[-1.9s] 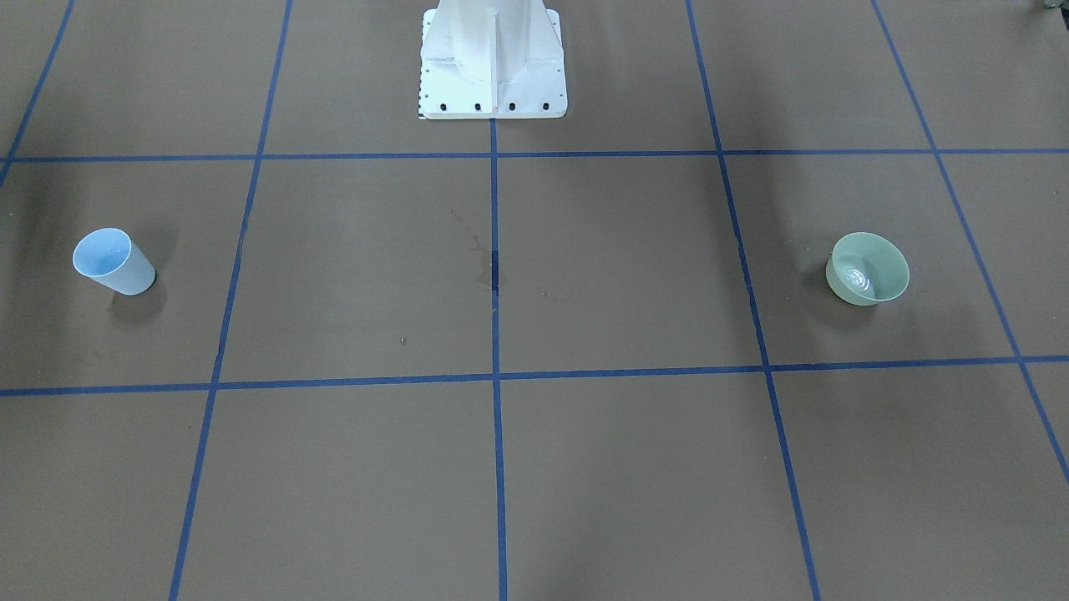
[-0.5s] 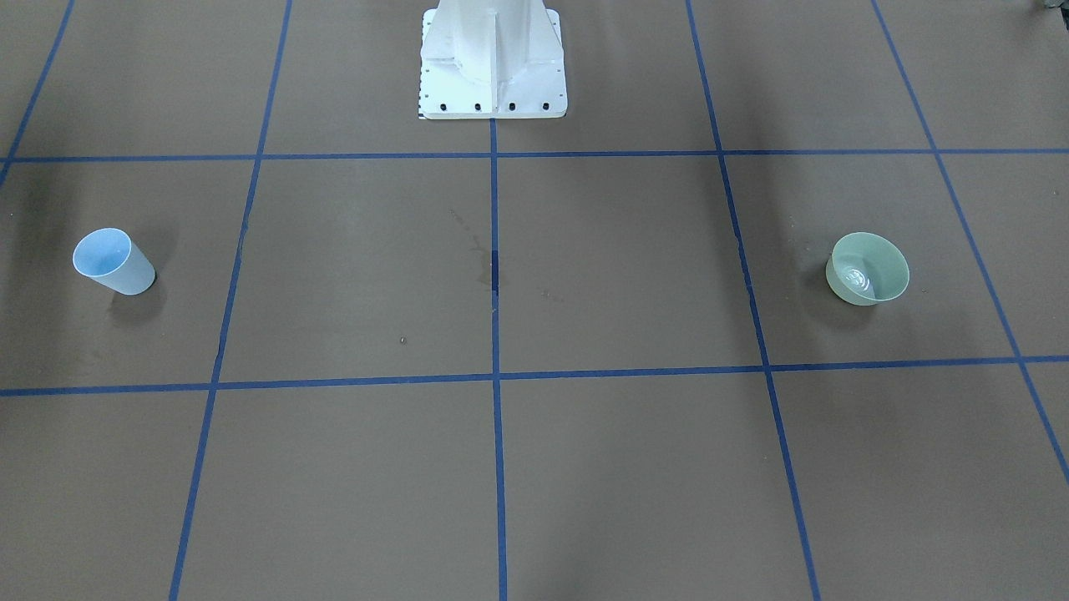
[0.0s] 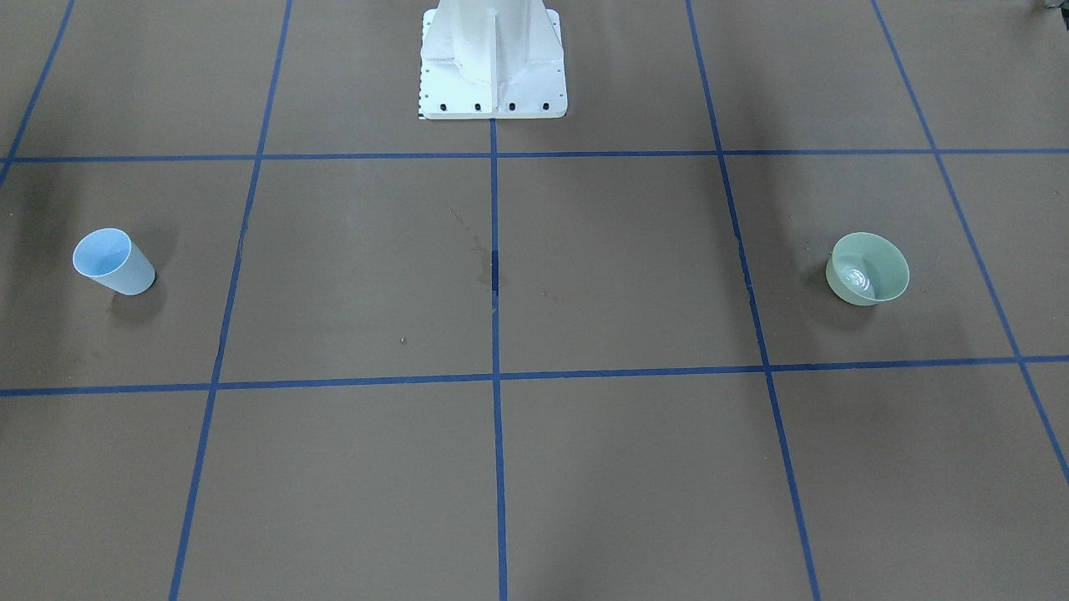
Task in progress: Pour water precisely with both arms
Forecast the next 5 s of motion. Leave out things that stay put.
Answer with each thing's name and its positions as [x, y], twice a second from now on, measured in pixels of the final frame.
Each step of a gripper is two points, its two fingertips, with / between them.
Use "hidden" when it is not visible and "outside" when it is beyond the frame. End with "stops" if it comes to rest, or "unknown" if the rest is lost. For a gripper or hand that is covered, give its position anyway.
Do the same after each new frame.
pale green bowl: [867, 269] [867, 269] [867, 269] [867, 269] [867, 269] [867, 269] [867, 269] [867, 269] [868, 267] [848, 265] [791, 262]
robot's left gripper: outside outside/[1041, 200] [1025, 237]/[966, 233] [981, 257]/[924, 252] [965, 260]/[908, 253] [957, 266]/[903, 260] [942, 272]/[895, 265] [929, 273]/[888, 266] [909, 272]/[897, 270] [897, 270]/[895, 269] [860, 264]/[859, 264]

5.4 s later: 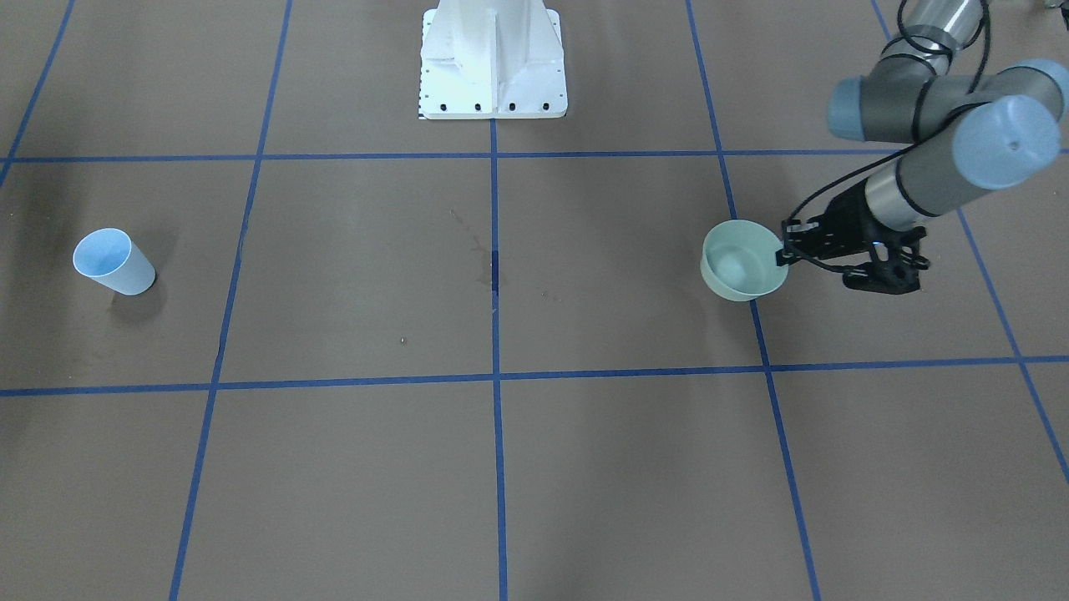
pale green bowl: [743, 260] [636, 262] [529, 263] [483, 264] [483, 265] [483, 266] stops
robot's left gripper: [775, 260]/[774, 260] [614, 245]/[613, 245] [530, 250]/[529, 250] [520, 259]/[519, 259] [521, 257]/[520, 257] [525, 257]/[524, 257] [532, 258]/[524, 258] [557, 250]/[501, 251] [601, 223]/[543, 221] [624, 218]/[567, 217] [627, 219]/[570, 218]
robot's right gripper: outside outside outside outside outside outside outside outside outside [40, 262]/outside [44, 256]/outside

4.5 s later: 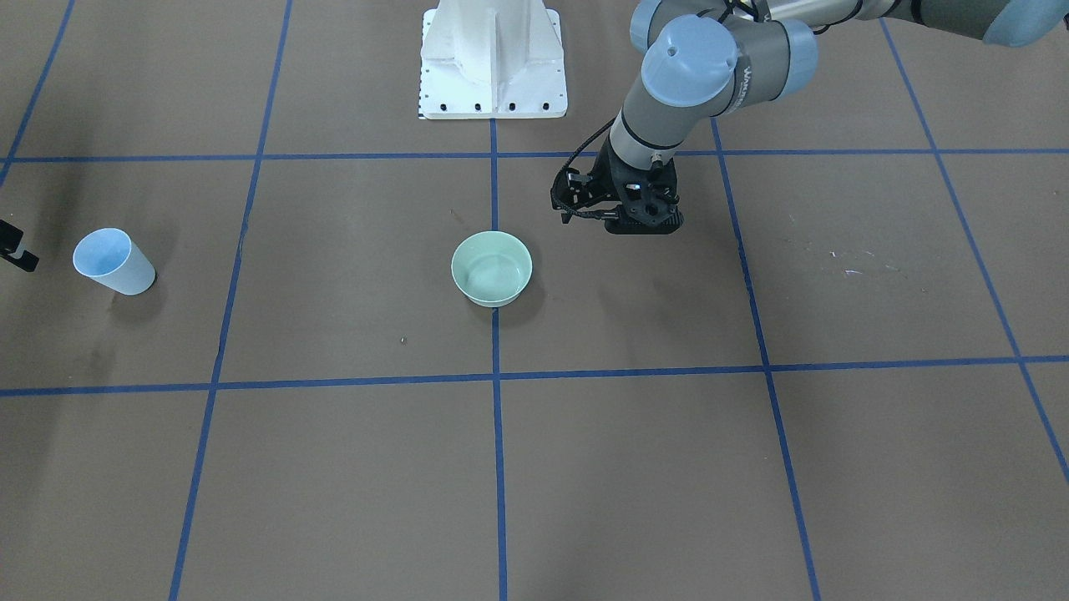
robot's left gripper: [624, 218]/[567, 216] [627, 219]/[570, 218] [631, 221]/[575, 221] [655, 215]/[597, 215] [660, 207]/[602, 205] stops
robot's right gripper: [39, 262]/outside [45, 256]/outside [40, 267]/outside [36, 277]/outside [32, 256]/outside [40, 237]/outside [69, 220]/[22, 252] [62, 217]/[7, 254] [74, 215]/[20, 249] [80, 201]/[27, 234] [90, 204]/[37, 238]

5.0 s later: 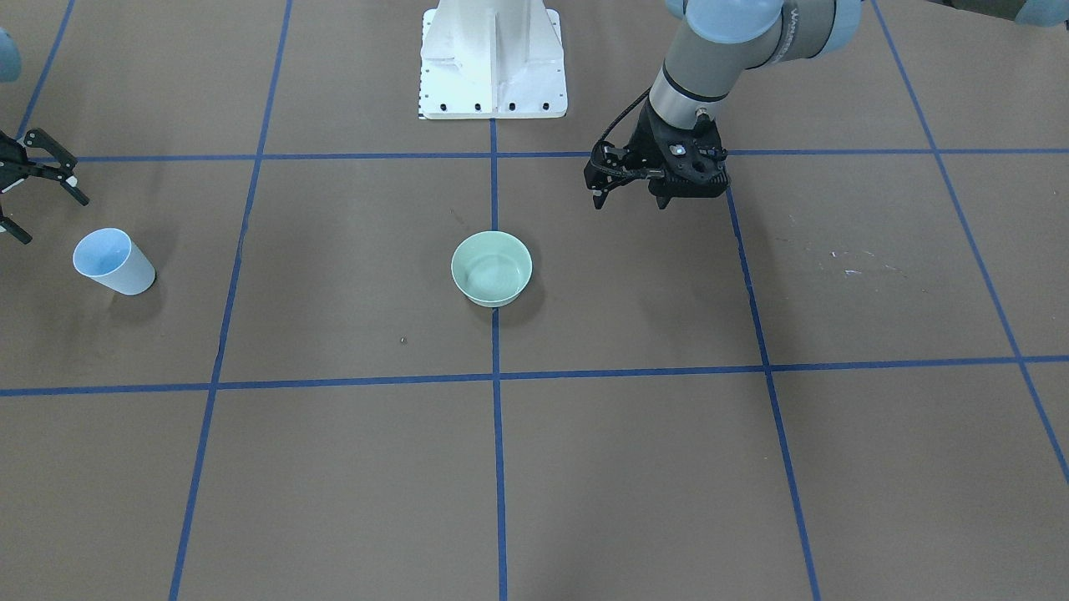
light blue cup: [114, 262] [114, 262] [114, 262] [114, 262] [114, 262] [114, 262] [114, 262] [115, 262] [117, 262] [119, 262] [144, 263]
robot's left gripper: [657, 204]/[599, 203] [654, 203]/[596, 201] [653, 199]/[595, 196] [654, 193]/[595, 190] [658, 187]/[598, 185] stops
robot's right gripper: [90, 204]/[37, 238] [100, 212]/[48, 245] [112, 222]/[60, 254] [121, 223]/[69, 255] [130, 233]/[78, 264] [140, 239]/[88, 269] [147, 246]/[96, 276] [147, 247]/[95, 277] [146, 250]/[98, 278] [146, 252]/[104, 277] [164, 254]/[123, 279]

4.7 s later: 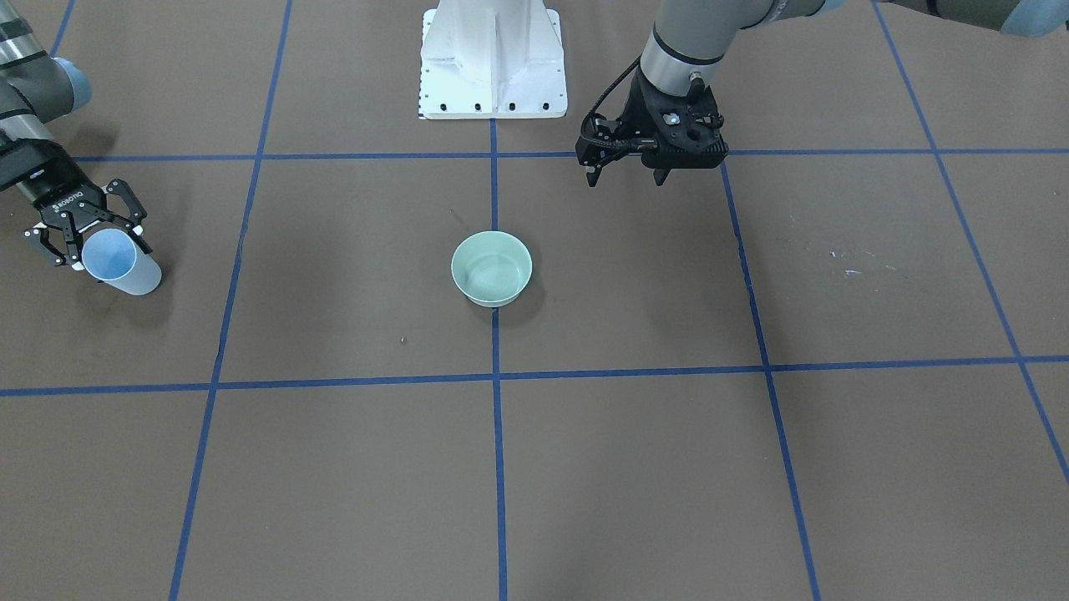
light blue cup: [120, 262] [164, 264] [208, 265] [273, 249] [342, 230] [382, 219] [420, 210] [449, 204] [445, 214] [442, 224] [440, 229]
robot's left gripper: [655, 181]/[594, 181] [662, 188]/[600, 188] [693, 221]/[630, 222] [736, 267]/[673, 267] [766, 291]/[701, 288] [782, 303]/[718, 300] [793, 320]/[730, 317] [800, 325]/[737, 323] stops
robot's right gripper: [151, 252]/[110, 277] [186, 255]/[145, 281] [241, 257]/[199, 283] [302, 253]/[262, 278] [370, 221]/[334, 244] [420, 205]/[387, 226] [450, 197]/[420, 216] [461, 197]/[435, 215] [451, 205]/[426, 223] [455, 219]/[430, 236] [450, 221]/[427, 237]

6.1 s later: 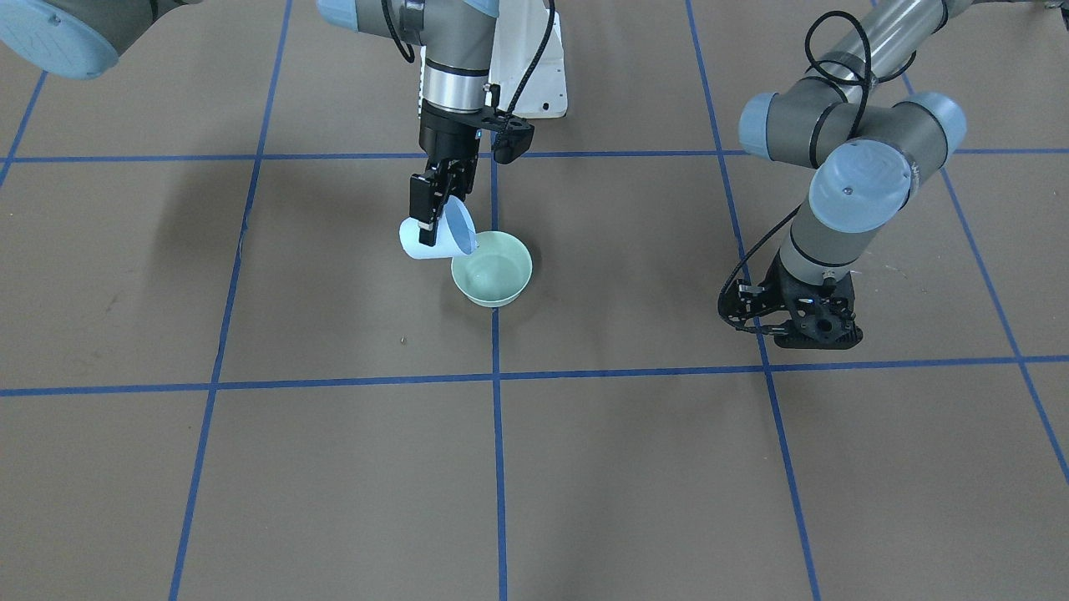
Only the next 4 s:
light blue cup: [438, 230] [438, 231] [438, 231] [438, 232] [440, 232] [442, 230] [442, 228] [390, 242] [322, 261]
robot's right gripper: [448, 222]/[430, 238] [449, 223]/[432, 239] [448, 222]/[432, 239] [447, 222]/[432, 238] [448, 223]/[432, 239] [457, 225]/[439, 240] [461, 223]/[438, 238] [428, 227]/[394, 243] [360, 253]/[318, 272]

